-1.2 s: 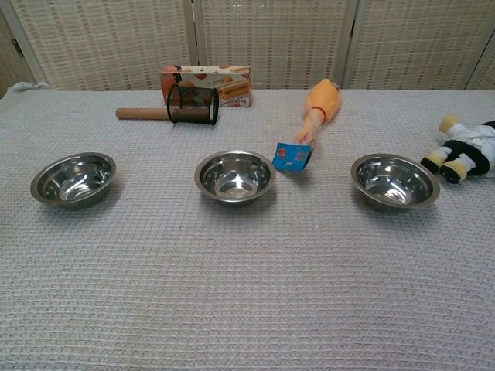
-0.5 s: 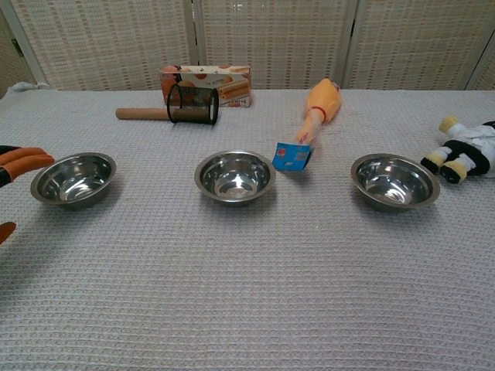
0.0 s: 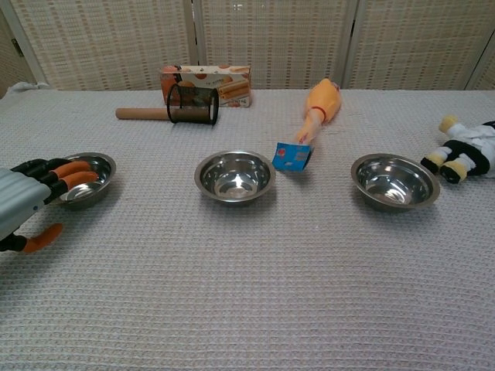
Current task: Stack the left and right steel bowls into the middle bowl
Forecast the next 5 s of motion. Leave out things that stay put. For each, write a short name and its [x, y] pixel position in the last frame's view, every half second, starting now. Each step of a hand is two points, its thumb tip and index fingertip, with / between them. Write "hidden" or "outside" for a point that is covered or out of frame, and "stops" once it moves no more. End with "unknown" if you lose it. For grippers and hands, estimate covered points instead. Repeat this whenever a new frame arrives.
steel bowl: [74, 181] [74, 181] [87, 164] [155, 129] [218, 156] [239, 174] [240, 175] stops
steel bowl: [394, 182] [394, 182] [394, 182] [394, 182] [394, 182] [394, 182] [394, 182] [394, 182] [364, 169] [281, 145] [246, 166]
left robot hand: [61, 225]/[97, 176] [60, 210]/[68, 199] [63, 177]/[66, 170] [131, 143]/[135, 135] [188, 158]/[204, 143] [177, 178]/[211, 140] [60, 190]/[98, 129] outside outside outside outside
right robot hand: outside outside outside outside outside outside [460, 222]/[419, 155] [409, 221]/[391, 192] [379, 197]/[376, 185] [296, 171]/[294, 162] [264, 196]/[237, 143]

